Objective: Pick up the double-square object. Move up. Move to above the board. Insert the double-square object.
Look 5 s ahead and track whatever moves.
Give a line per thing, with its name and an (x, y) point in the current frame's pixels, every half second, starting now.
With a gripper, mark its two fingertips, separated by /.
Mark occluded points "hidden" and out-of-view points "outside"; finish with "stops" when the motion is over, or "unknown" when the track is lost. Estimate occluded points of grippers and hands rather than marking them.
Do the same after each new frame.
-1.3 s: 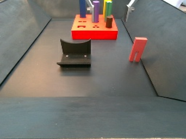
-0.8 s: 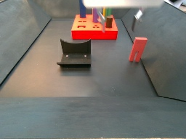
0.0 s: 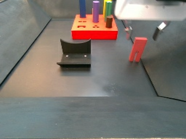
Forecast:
red double-square peg: (138, 49) (139, 50) (142, 49) (142, 49) (143, 45) (143, 41) (143, 33) (142, 23) (141, 12) (132, 4) hidden
gripper: (129, 39)/(152, 39) (135, 45)/(156, 46) (137, 48)/(150, 48) (138, 48)/(147, 48) (137, 48)/(146, 48) (138, 41)/(148, 42) (138, 33)/(148, 34) (134, 22)/(146, 23) (138, 4)/(151, 5) outside outside

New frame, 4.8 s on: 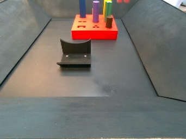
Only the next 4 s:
red double-square peg: (123, 1) hidden hidden hidden hidden hidden hidden (80, 7) (81, 11)
gripper: outside outside outside outside outside outside outside (75, 3)/(82, 4) (77, 9)/(83, 10)

